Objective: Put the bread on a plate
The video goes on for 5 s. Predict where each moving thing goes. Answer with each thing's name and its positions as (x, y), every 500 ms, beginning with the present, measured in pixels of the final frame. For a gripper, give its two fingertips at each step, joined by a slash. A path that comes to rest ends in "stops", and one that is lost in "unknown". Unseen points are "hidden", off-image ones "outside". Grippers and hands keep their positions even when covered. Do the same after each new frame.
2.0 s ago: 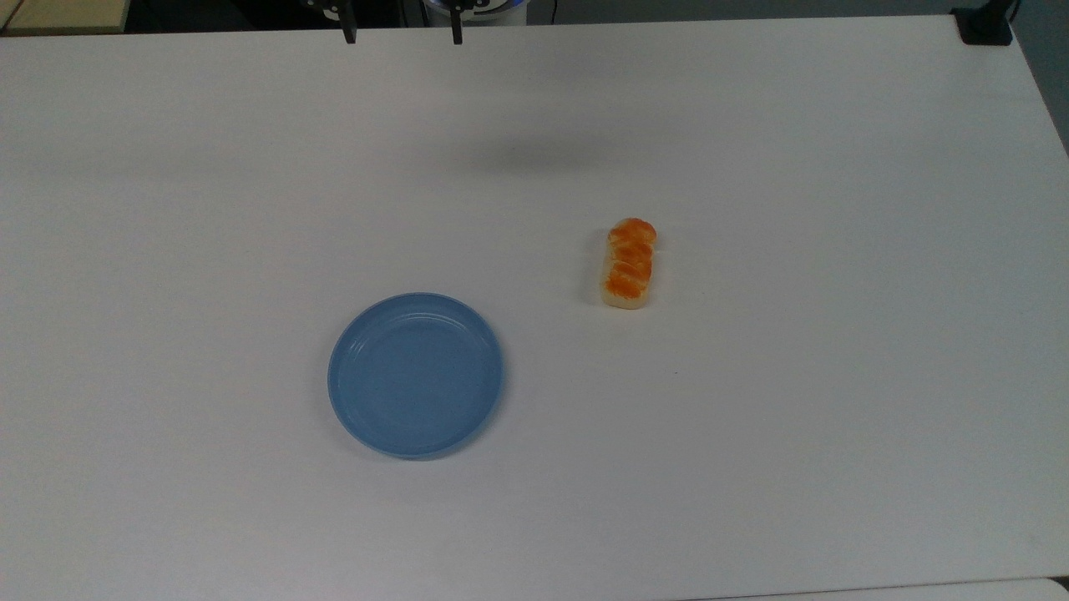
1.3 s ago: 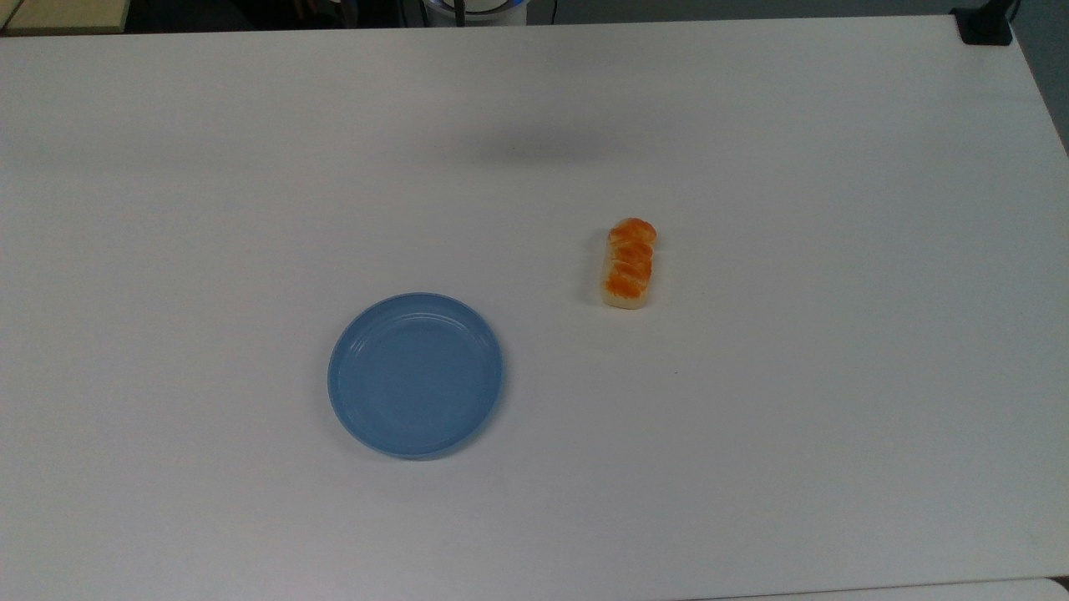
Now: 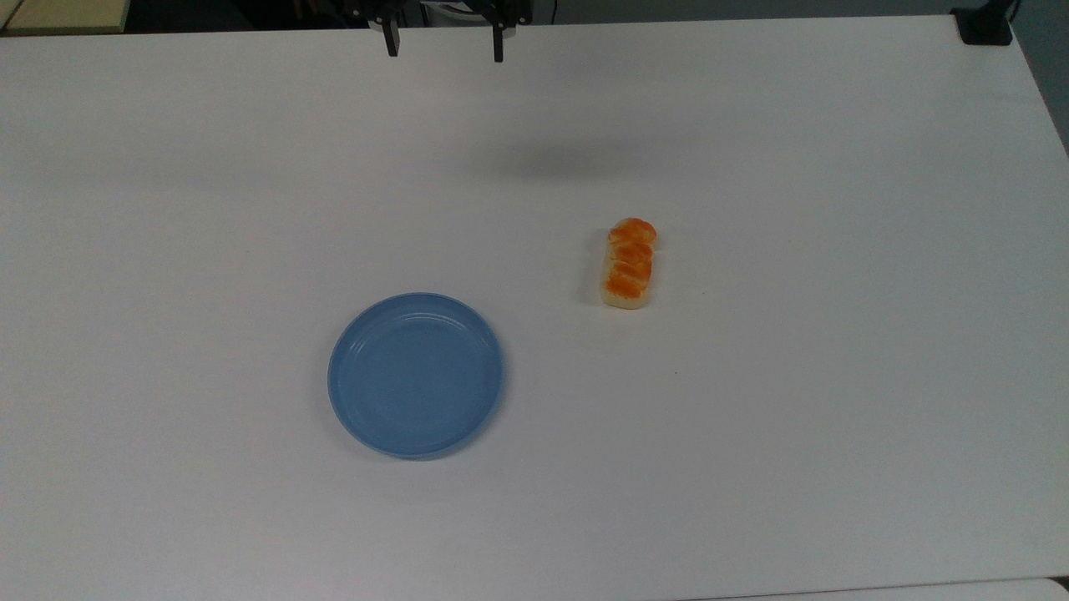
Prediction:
black robot gripper: (393, 55)/(498, 60) (396, 58)/(499, 65) (377, 49)/(482, 57) (370, 46)/(477, 55) (464, 94)/(563, 102) (558, 181)/(648, 185) (585, 212)/(667, 220) (577, 226)/(654, 237) (580, 243)/(653, 254) (591, 253)/(653, 261) (609, 261)/(639, 263)

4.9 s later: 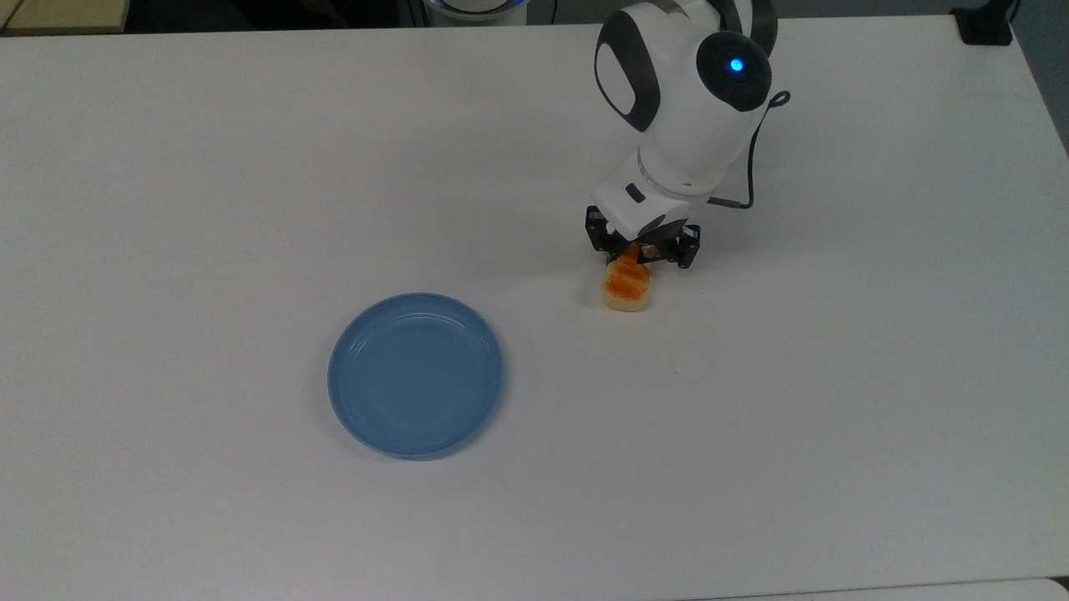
golden bread loaf: (630, 267) (628, 275) (573, 286) (539, 292) (529, 293) (522, 286) (492, 292) (441, 321) (426, 348) (417, 358) (413, 362)
black robot gripper: (610, 260)/(640, 262) (608, 267)/(636, 269) (554, 274)/(582, 278) (520, 279)/(549, 285) (509, 280)/(539, 287) (502, 273)/(532, 280) (474, 275)/(502, 282) (421, 306)/(446, 314) (407, 331)/(431, 341) (391, 335)/(430, 356) (351, 274)/(428, 314)

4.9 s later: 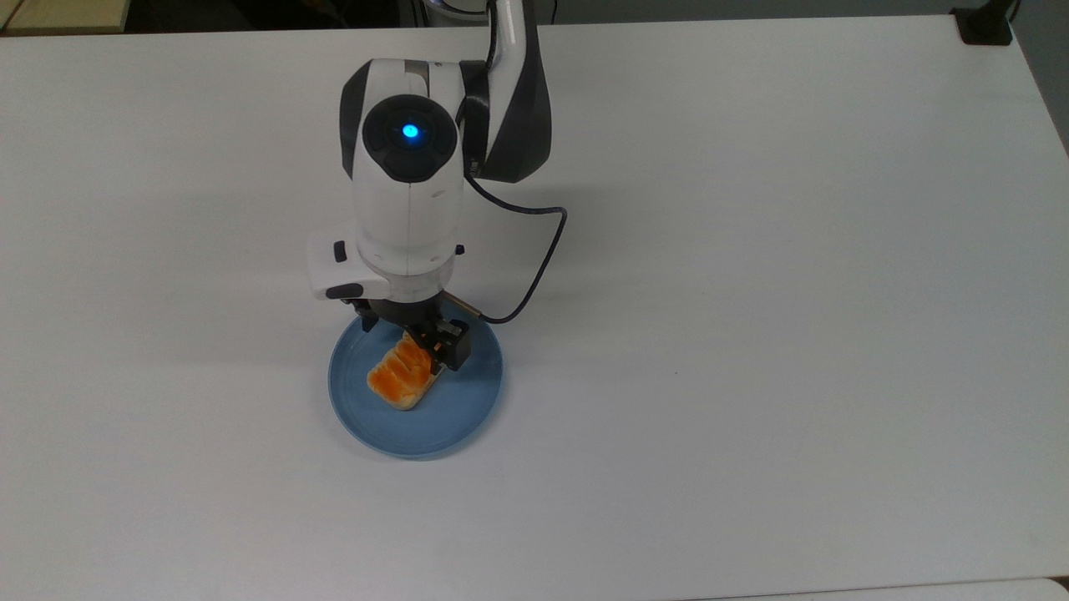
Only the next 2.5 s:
black robot gripper: (366, 329)/(434, 372) (315, 141)/(415, 173) outside outside outside outside

